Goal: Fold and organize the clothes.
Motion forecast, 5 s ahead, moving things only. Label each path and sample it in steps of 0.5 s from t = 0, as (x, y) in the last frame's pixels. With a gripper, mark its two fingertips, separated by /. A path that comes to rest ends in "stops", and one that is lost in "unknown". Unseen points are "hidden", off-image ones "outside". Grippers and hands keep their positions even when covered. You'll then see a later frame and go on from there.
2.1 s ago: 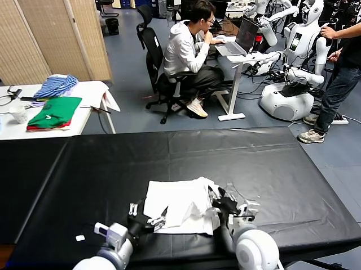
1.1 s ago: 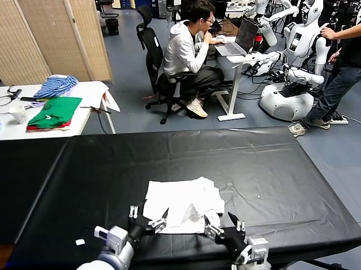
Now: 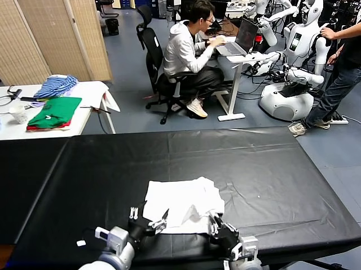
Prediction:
white shirt with pink print: (184, 206) (186, 208) (188, 208) (188, 209) (189, 209) (189, 209) (190, 209) (173, 202) (144, 189) (87, 157) (115, 186)
robot's left gripper: (149, 201)/(172, 210) (149, 202)/(172, 210) (150, 201)/(172, 210) (149, 200)/(172, 209) (146, 200)/(168, 207) (150, 206)/(171, 210) (154, 207)/(174, 211) (165, 206)/(168, 207) (131, 185)/(135, 186) (82, 141)/(86, 144) (142, 211)/(143, 214)
robot's right gripper: (212, 212)/(208, 213) (217, 214)/(215, 215) (222, 226)/(219, 226) (228, 225)/(217, 226) (247, 217)/(221, 219) (251, 213)/(224, 214) (249, 213)/(223, 214) (249, 213)/(223, 214) (250, 211)/(224, 211) (250, 210)/(224, 210) (252, 209)/(227, 208)

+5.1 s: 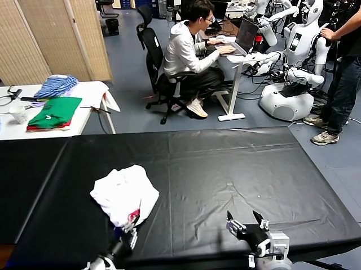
white shirt with pink print: (125, 195) (135, 192) (145, 189) (155, 187) (162, 188) (162, 188) (162, 188) (166, 188) (175, 187) (180, 187) (181, 187)
robot's left gripper: (145, 213)/(146, 216) (152, 199)/(155, 201) (173, 192)/(176, 193) (178, 185)/(185, 187) (182, 180)/(203, 184) (137, 176)/(160, 183) (121, 180)/(145, 186) (120, 182)/(144, 187) (121, 183)/(146, 188) (121, 184)/(147, 189) (126, 181)/(152, 188)
robot's right gripper: (252, 209)/(227, 208) (252, 211)/(227, 210) (253, 214)/(226, 213) (251, 215)/(225, 214) (246, 207)/(220, 206) (222, 193)/(200, 194) (208, 187)/(187, 189) (196, 190)/(192, 190) (207, 184)/(205, 184) (216, 184)/(210, 184) (238, 181)/(215, 182)

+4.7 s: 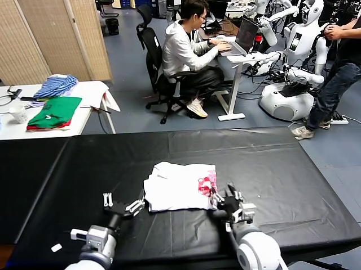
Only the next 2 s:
robot's left gripper: (121, 183)/(147, 188) (127, 183)/(154, 190) (117, 196)/(145, 200) (118, 197)/(146, 200) unknown
robot's right gripper: (226, 183)/(209, 184) (246, 180)/(221, 182) (252, 195)/(226, 199) (253, 196)/(227, 199) unknown

